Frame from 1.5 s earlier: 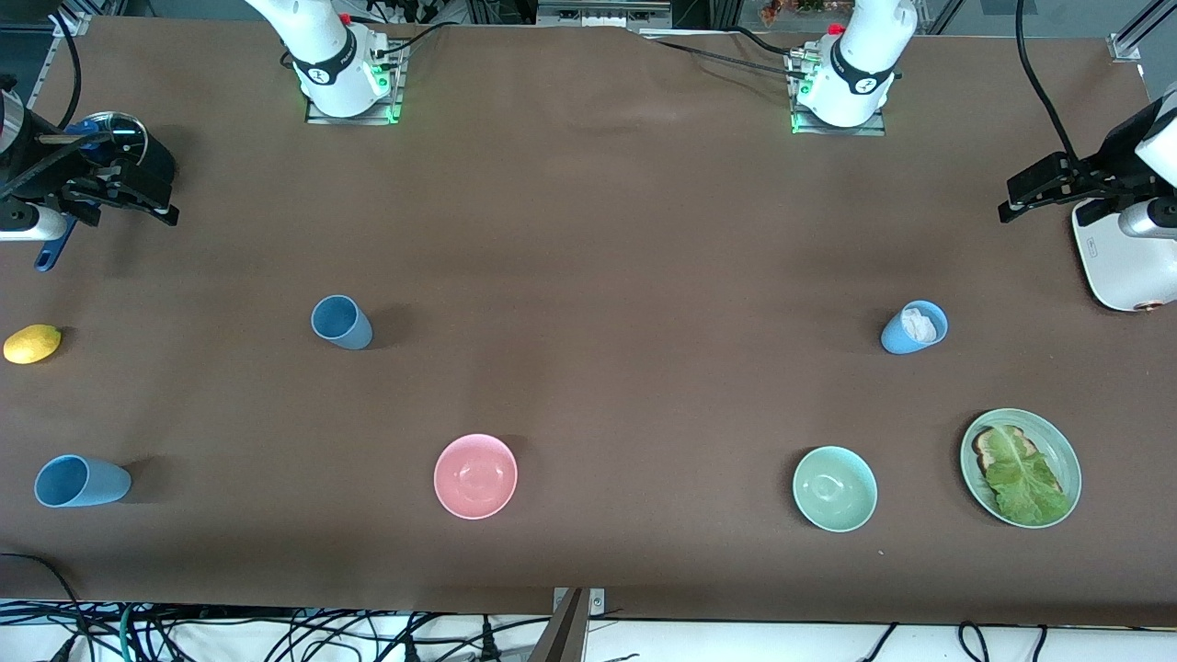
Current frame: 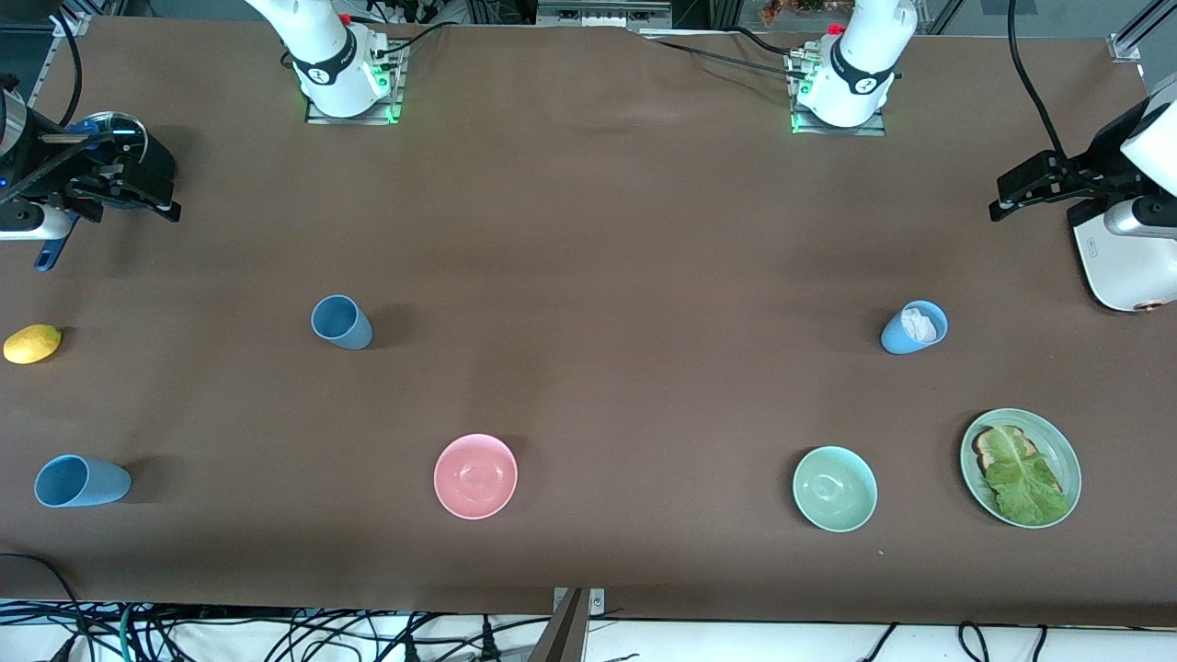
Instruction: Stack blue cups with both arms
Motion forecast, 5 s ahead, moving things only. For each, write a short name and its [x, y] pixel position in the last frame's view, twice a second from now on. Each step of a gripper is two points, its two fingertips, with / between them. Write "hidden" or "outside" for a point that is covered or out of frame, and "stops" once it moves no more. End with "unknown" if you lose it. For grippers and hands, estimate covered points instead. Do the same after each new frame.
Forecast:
robot's left gripper: [994, 213]/[1066, 218] [994, 213]/[1066, 218] [994, 213]/[1066, 218] [979, 235]/[1048, 238] [923, 306]/[984, 309] [950, 347]/[1007, 355] [934, 325]/[988, 335] [933, 323]/[985, 333] [924, 336]/[976, 345] [918, 341]/[969, 351] [929, 349]/[951, 354]

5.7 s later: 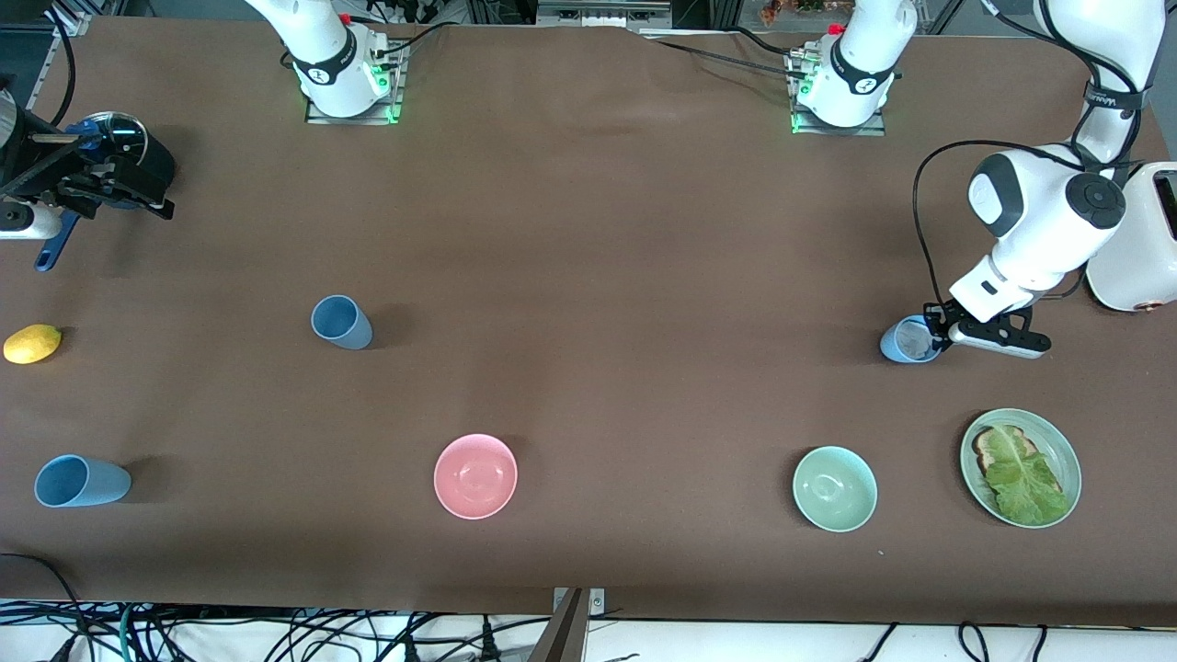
light blue cup with crumpled white paper: [910, 338] [891, 318] [802, 304] [704, 310] [645, 322] [608, 333] [597, 339] [587, 345] stops
robot's left gripper: [936, 346]/[939, 346] [923, 324]/[926, 324] [834, 301]/[838, 300] [720, 301]/[724, 300] [656, 315]/[659, 313] [624, 320]/[627, 318] [605, 326]/[607, 324] [599, 330]/[601, 328] [595, 339]/[605, 331] [575, 347]/[615, 318] [661, 336]/[721, 319]

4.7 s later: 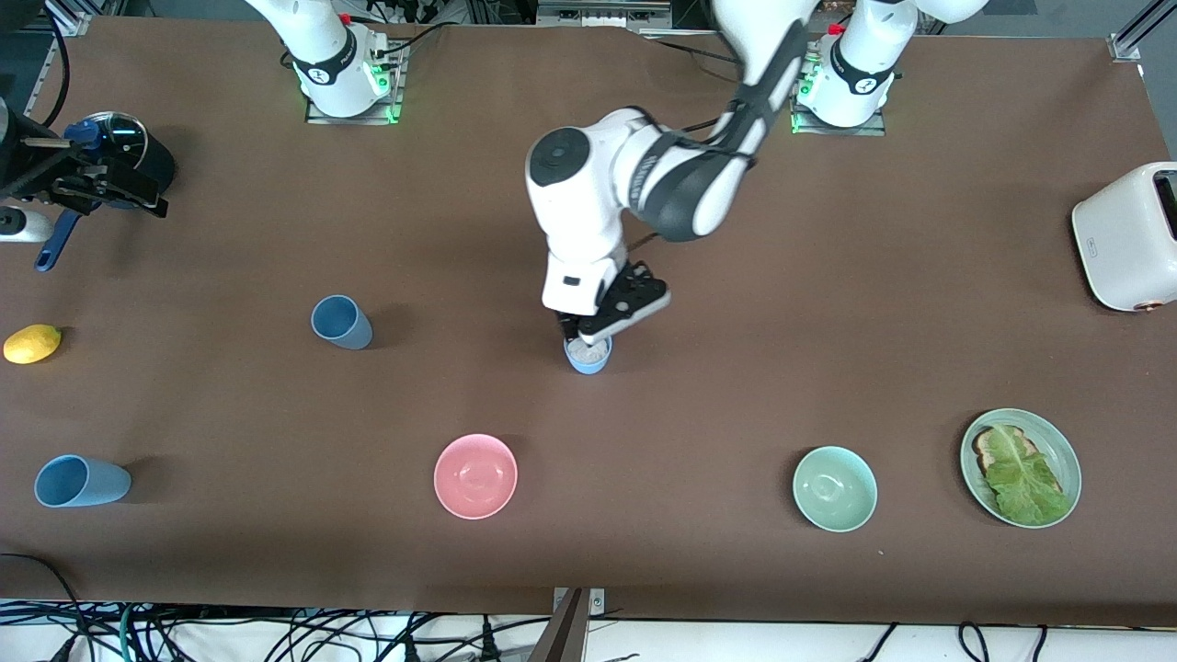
empty blue cup: [342, 322] [342, 322] [342, 322] [342, 322] [342, 322] [343, 320] [329, 320] [389, 311] [499, 331] [584, 344] [589, 342]
robot's left gripper: [590, 339]/[639, 313] [765, 347]/[834, 344] [966, 355]/[1039, 365] [998, 320]/[1073, 329] [998, 311]/[1074, 320] [1013, 302]/[1091, 311] [1045, 287]/[1127, 294] [1054, 254]/[1139, 262] [1070, 213]/[1157, 221] [1044, 207]/[1125, 216] [1014, 199]/[1092, 210]
robot's right gripper: [93, 209]/[163, 212] [144, 244]/[208, 245] [207, 281]/[268, 278] [264, 314]/[318, 311] [297, 317]/[339, 315] [320, 320]/[323, 320] [303, 323]/[306, 323] [361, 307]/[364, 307] [482, 314]/[485, 315] [563, 336]/[566, 337] [567, 336]/[570, 337]

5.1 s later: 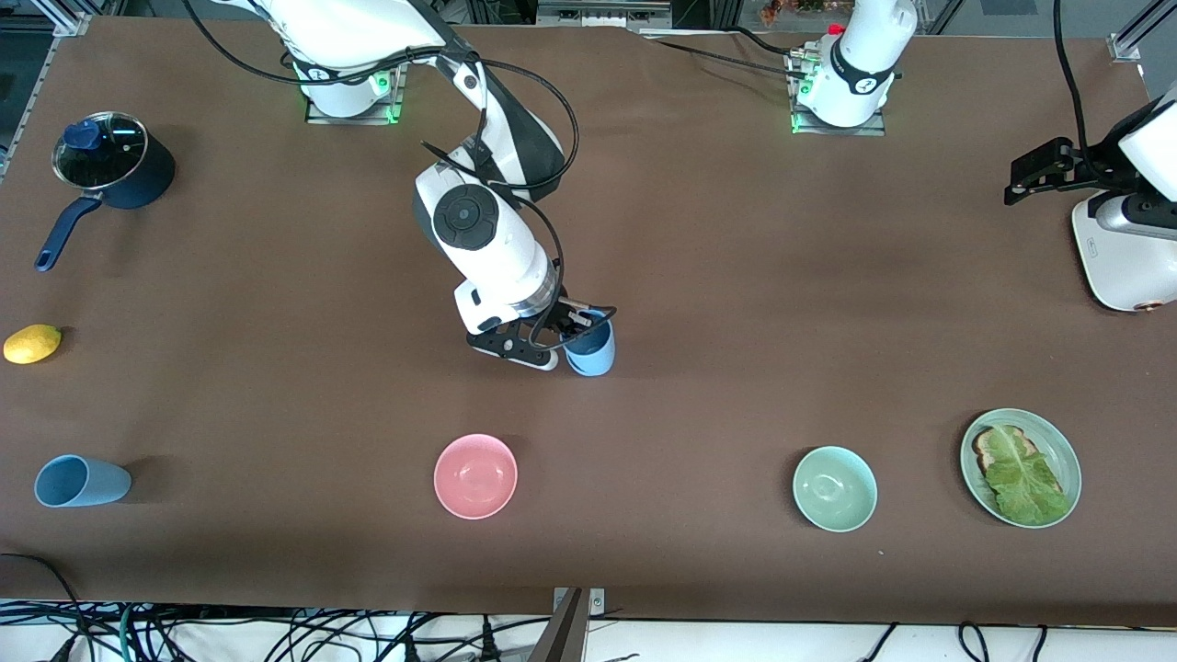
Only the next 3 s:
robot's right gripper: [566, 336]/[569, 337] [557, 327]/[562, 328] [522, 323]/[563, 334] [401, 302]/[464, 311] [259, 259]/[330, 260] [164, 240]/[231, 239] [112, 213]/[185, 214]

